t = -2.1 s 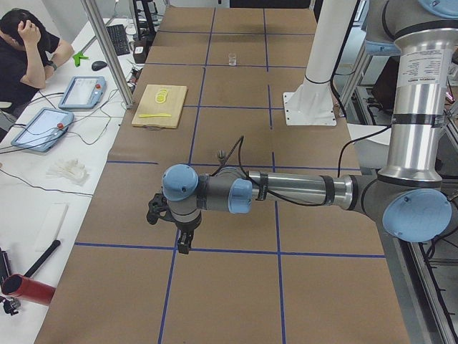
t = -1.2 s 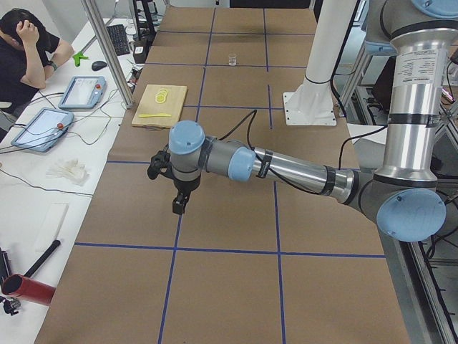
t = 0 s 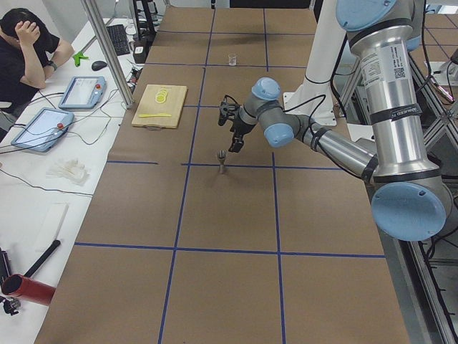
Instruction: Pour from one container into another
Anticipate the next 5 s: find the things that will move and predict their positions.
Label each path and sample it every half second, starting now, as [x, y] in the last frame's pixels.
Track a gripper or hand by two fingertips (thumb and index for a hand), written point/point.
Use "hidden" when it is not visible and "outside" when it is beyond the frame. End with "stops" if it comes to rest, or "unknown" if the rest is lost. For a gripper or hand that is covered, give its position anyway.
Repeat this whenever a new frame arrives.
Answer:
human hand on the left: [18, 26]/[26, 21] [19, 27]/[25, 22] [20, 28]/[25, 23] [20, 27]/[25, 22] [19, 25]/[24, 22] [17, 26]/[21, 22] [15, 27]/[18, 23] [14, 27]/[17, 23] [22, 27]/[28, 24] [30, 27]/[38, 24] [27, 28]/[34, 25]
robot's left gripper: [230, 151]/[232, 133] [237, 155]/[237, 138] [244, 161]/[241, 146] [234, 160]/[230, 146] [226, 162]/[223, 148] [227, 166]/[223, 152] [226, 167]/[222, 154] [225, 169]/[222, 157] [224, 169]/[221, 158] [220, 169]/[217, 159] [218, 169]/[216, 161]
robot's right gripper: [214, 8]/[213, 3] [214, 9]/[212, 4] [216, 3]/outside [222, 4]/outside [227, 12]/[228, 8] [229, 15]/[229, 10] [232, 16]/[232, 11] [235, 18]/[235, 14] stops

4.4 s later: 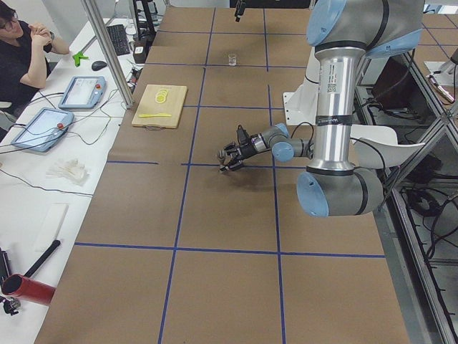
steel jigger: [222, 161] [220, 156] [218, 150] [215, 138] [212, 125] [212, 123] stops
human hand on the left: [30, 27]/[38, 24] [27, 28]/[35, 25] [25, 28]/[32, 25] [22, 28]/[28, 25] [22, 28]/[27, 25] [24, 29]/[30, 25] [26, 30]/[34, 26] [27, 31]/[35, 26] [26, 31]/[33, 27] [24, 30]/[31, 26] [23, 29]/[28, 25]
robot's left gripper: [220, 169]/[217, 159] [219, 169]/[216, 160] [216, 164]/[215, 161] [208, 139]/[207, 136] [207, 127]/[207, 124] [208, 123]/[208, 120] [209, 125]/[210, 121] stops
robot's right gripper: [237, 21]/[236, 17] [237, 21]/[236, 17] [237, 21]/[236, 17] [238, 24]/[236, 19] [240, 34]/[239, 28] [240, 44]/[239, 37] [236, 52]/[235, 44] [234, 59]/[234, 51] [234, 62]/[233, 53] stops

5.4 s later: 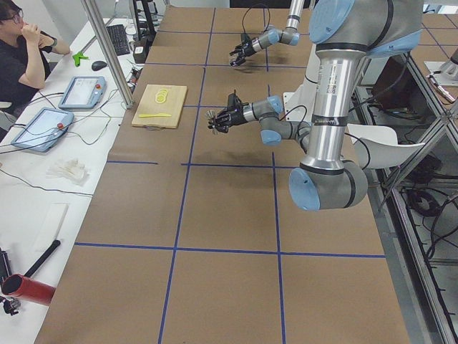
steel jigger: [213, 122] [213, 122] [213, 122] [213, 121] [213, 119] [217, 108] [220, 97] [224, 91] [227, 85] [229, 82] [230, 82]
small clear glass cup: [232, 59] [232, 59] [232, 59] [232, 59] [231, 57] [226, 52] [222, 47] [221, 49] [221, 52] [222, 54] [225, 54]
robot's left gripper: [209, 127]/[209, 124] [209, 127]/[209, 124] [209, 127]/[209, 124] [209, 127]/[209, 124] [209, 125]/[209, 122] [210, 114]/[210, 111] [215, 102]/[217, 99] [223, 89]/[225, 87] [227, 83]/[229, 81] [225, 87]/[228, 85] [226, 88]/[228, 86]
robot's right gripper: [230, 64]/[230, 55] [230, 64]/[229, 55] [229, 64]/[229, 56] [229, 63]/[229, 57] [227, 61]/[227, 56] [223, 55]/[221, 50] [219, 51]/[217, 46] [218, 56]/[214, 51] [219, 60]/[214, 54] [225, 60]/[219, 54] [230, 64]/[224, 58]

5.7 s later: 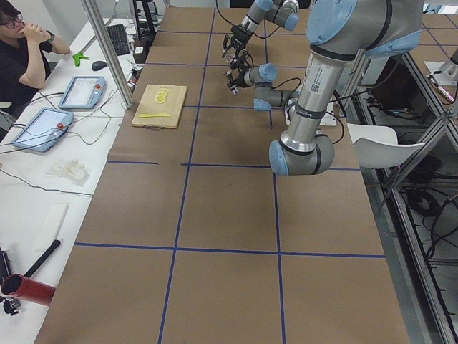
robot's right gripper: [230, 63]/[223, 57] [228, 62]/[221, 56] [225, 61]/[218, 55] [223, 63]/[216, 57] [221, 62]/[214, 56] [222, 63]/[215, 57] [223, 63]/[216, 57] [221, 61]/[214, 55] [221, 60]/[214, 54] [219, 57]/[213, 52] [218, 57]/[212, 51]

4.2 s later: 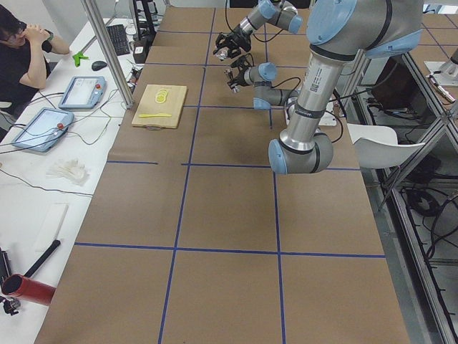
steel jigger: [232, 81] [232, 82] [231, 82] [231, 82] [231, 82] [231, 81] [231, 81] [227, 81] [223, 82] [219, 93] [215, 108]
small clear glass cup: [222, 54] [222, 54] [223, 54] [223, 54] [223, 53] [222, 53] [220, 52] [217, 48] [215, 43] [217, 40] [221, 38]
robot's left gripper: [229, 84]/[231, 82] [229, 85]/[231, 83] [229, 85]/[231, 83] [229, 86]/[231, 84] [229, 85]/[231, 83] [229, 85]/[231, 83] [228, 84]/[231, 82] [227, 84]/[229, 82] [221, 83]/[223, 81] [214, 90]/[217, 88] [213, 111]/[215, 108]
robot's right gripper: [220, 59]/[213, 53] [219, 57]/[212, 51] [219, 57]/[213, 52] [221, 58]/[215, 53] [221, 58]/[214, 52] [220, 58]/[214, 51] [217, 57]/[211, 49] [215, 55]/[209, 48] [213, 50]/[208, 43] [217, 45]/[214, 40] [223, 41]/[222, 36]

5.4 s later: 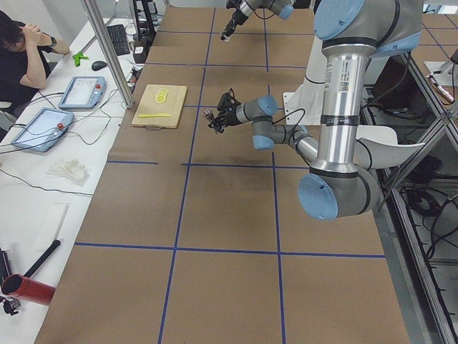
steel jigger: [212, 121] [212, 132] [213, 144] [216, 153] [220, 158] [221, 159] [221, 160] [222, 161] [223, 162] stops
small clear glass cup: [225, 37] [225, 40] [225, 43] [225, 46] [227, 48] stops
robot's left gripper: [209, 126]/[211, 123] [202, 138]/[203, 134] [204, 152]/[204, 148] [213, 158]/[213, 155] [215, 163]/[215, 159] [215, 165]/[215, 161] [216, 165]/[216, 161] [216, 165]/[216, 161] [218, 166]/[218, 161] [219, 166]/[220, 161] [221, 168]/[222, 156]
robot's right gripper: [222, 39]/[222, 35] [218, 39]/[219, 36] [220, 42]/[220, 39] [222, 47]/[223, 43] [224, 48]/[224, 45] stops

